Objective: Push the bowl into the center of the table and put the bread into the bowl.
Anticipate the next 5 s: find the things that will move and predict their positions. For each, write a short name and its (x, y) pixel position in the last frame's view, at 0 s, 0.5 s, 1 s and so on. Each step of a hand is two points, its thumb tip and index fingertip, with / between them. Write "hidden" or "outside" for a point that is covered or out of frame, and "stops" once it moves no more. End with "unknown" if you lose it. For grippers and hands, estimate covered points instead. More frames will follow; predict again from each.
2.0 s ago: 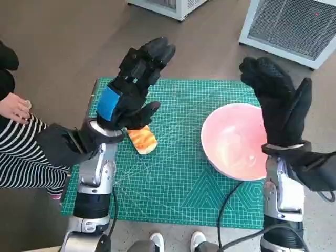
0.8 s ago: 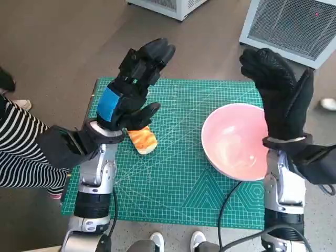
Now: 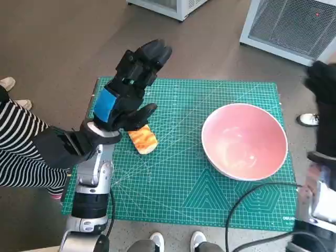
pink bowl: (244, 142) (244, 142) (244, 142) (244, 142) (230, 134) (213, 131) (201, 132) (198, 132) stops
left robot hand: (155, 106)/(162, 42) (155, 106)/(162, 42) (154, 107)/(161, 43) (153, 108)/(160, 44) (151, 108)/(158, 45) (147, 111)/(152, 48) (146, 111)/(150, 49) (146, 112)/(149, 50) (148, 114)/(152, 51) (148, 114)/(153, 53) (145, 114)/(152, 54)
right robot hand: (335, 90)/(330, 65) (335, 110)/(335, 86) (326, 117)/(316, 100) (313, 120)/(291, 111) (288, 113)/(266, 108) (270, 107)/(248, 102) (258, 100)/(237, 97) (254, 98)/(233, 95) (257, 95)/(235, 92) (271, 86)/(244, 78) (286, 83)/(251, 64)
human hand on the left: outside outside outside outside (16, 92)/(23, 98) (12, 86)/(20, 89) (12, 87)/(21, 89) (11, 93)/(18, 98) (7, 104)/(12, 110) outside outside
human hand on the right: outside outside outside outside (328, 35)/(317, 39) (292, 41)/(281, 46) (228, 54)/(217, 60) (178, 75)/(166, 82) (148, 103)/(136, 110) (143, 113)/(130, 117) (141, 99)/(130, 100)

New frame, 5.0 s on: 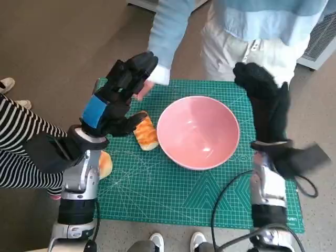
pink bowl: (198, 132) (198, 132) (198, 132) (198, 132) (198, 132) (198, 132) (197, 133) (194, 134) (191, 132) (188, 131) (185, 130)
left robot hand: (145, 114)/(152, 54) (141, 120)/(154, 58) (122, 121)/(141, 61) (117, 136)/(146, 93) (117, 145)/(152, 114) (121, 150)/(157, 125) (128, 146)/(162, 121) (132, 140)/(165, 115) (133, 140)/(163, 119) (133, 141)/(162, 123) (134, 142)/(161, 126)
right robot hand: (286, 83)/(251, 64) (293, 97)/(237, 69) (294, 100)/(237, 74) (297, 102)/(240, 76) (299, 105)/(244, 79) (301, 108)/(247, 83) (304, 112)/(251, 87) (308, 115)/(254, 88) (310, 116)/(256, 89) (311, 118)/(257, 91) (312, 119)/(257, 91)
human hand on the right: (141, 99)/(130, 100) (148, 95)/(133, 98) (152, 120)/(122, 124) (154, 114)/(118, 117) (172, 81)/(146, 83) (193, 41)/(185, 41) outside (229, 59)/(221, 62) (235, 71)/(222, 72) (241, 82)/(223, 83) (245, 91)/(222, 90)

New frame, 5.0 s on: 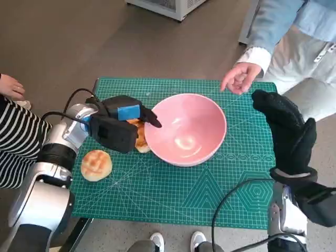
pink bowl: (185, 130) (183, 129) (183, 129) (189, 130) (195, 132) (202, 134) (205, 134) (206, 134) (203, 134) stops
oblong striped bread: (139, 133) (138, 133) (138, 133) (138, 133) (139, 133) (139, 133) (139, 133) (142, 132) (142, 133) (135, 125) (151, 110)
left robot hand: (134, 142)/(161, 126) (138, 132)/(162, 117) (137, 132)/(165, 107) (130, 131)/(157, 102) (122, 130)/(150, 97) (122, 134)/(149, 102) (127, 142)/(158, 115) (130, 142)/(161, 129) (131, 142)/(158, 132) (123, 131)/(151, 120) (138, 116)/(168, 102)
human hand on the right: (245, 91)/(222, 90) (253, 86)/(234, 87) (222, 82)/(205, 79) (227, 99)/(213, 98) (233, 117)/(222, 117) (238, 117)/(227, 118) (241, 117)/(230, 119) (243, 118)/(231, 119) (239, 116)/(227, 118) (238, 115)/(226, 117) (242, 107)/(230, 109)

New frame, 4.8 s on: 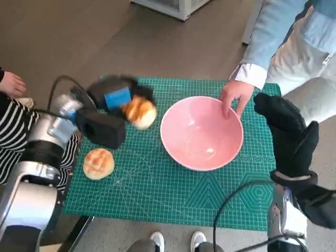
oblong striped bread: (138, 110) (170, 108) (193, 118) (196, 132) (192, 139) (191, 143) stops
round bread bun: (97, 165) (97, 165) (97, 165) hidden hidden (97, 165) (97, 165) (97, 165) (97, 165) (99, 163) (102, 156)
left robot hand: (125, 117)/(154, 103) (156, 116)/(188, 101) (180, 126)/(212, 113) (185, 138)/(216, 125) (168, 139)/(204, 115) (137, 136)/(177, 94) (91, 145)/(128, 97) (74, 162)/(110, 117) (80, 174)/(112, 132) (90, 176)/(120, 142) (95, 169)/(121, 145)
right robot hand: (314, 122)/(260, 94) (314, 121)/(258, 93) (315, 123)/(259, 94) (319, 127)/(263, 97) (320, 129)/(264, 98) (318, 129)/(263, 97) (314, 126)/(259, 96) (310, 123)/(254, 95) (310, 121)/(254, 94) (313, 121)/(256, 94) (317, 123)/(259, 95)
human hand on the right: (238, 115)/(226, 117) (248, 95)/(236, 98) (254, 65)/(244, 69) (271, 40)/(264, 43) (286, 36)/(279, 38) (291, 41)/(285, 41) (299, 37)/(294, 35) (319, 28)/(314, 25) (335, 19)/(331, 17) stops

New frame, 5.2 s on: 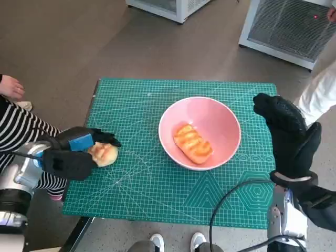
round bread bun: (102, 152) (100, 141) (131, 115) (193, 105) (214, 115) (211, 127) (203, 124) stops
left robot hand: (96, 165)/(120, 145) (91, 153)/(117, 136) (119, 129)/(151, 110) (182, 118)/(216, 103) (204, 126)/(236, 114) (202, 134)/(234, 128) (205, 134)/(238, 114) (196, 119)/(227, 69) (176, 96)/(181, 25) (164, 98)/(169, 21) (160, 99)/(164, 23)
right robot hand: (318, 123)/(260, 95) (318, 122)/(261, 94) (315, 121)/(259, 94) (310, 120)/(254, 92) (314, 122)/(256, 93) (319, 125)/(261, 94) (326, 125)/(269, 93) (335, 115)/(275, 82) (335, 91)/(280, 55) (335, 77)/(277, 42) (335, 66)/(274, 37)
human hand on the left: (13, 98)/(22, 97) (11, 96)/(20, 95) (13, 97)/(23, 94) (9, 100)/(17, 99) (9, 101)/(17, 99) (12, 99)/(21, 97) (10, 101)/(15, 96) (10, 98)/(18, 96) (14, 95)/(24, 93) (14, 97)/(24, 96) (15, 98)/(25, 98)

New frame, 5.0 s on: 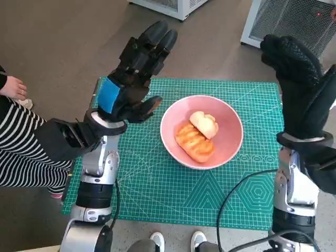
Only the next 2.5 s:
right robot hand: (335, 66)/(274, 37) (334, 65)/(274, 37) (332, 64)/(271, 38) (328, 63)/(269, 38) stops
human hand on the left: (15, 98)/(25, 98) (17, 103)/(27, 103) (15, 111)/(25, 112) (14, 118)/(24, 120) stops

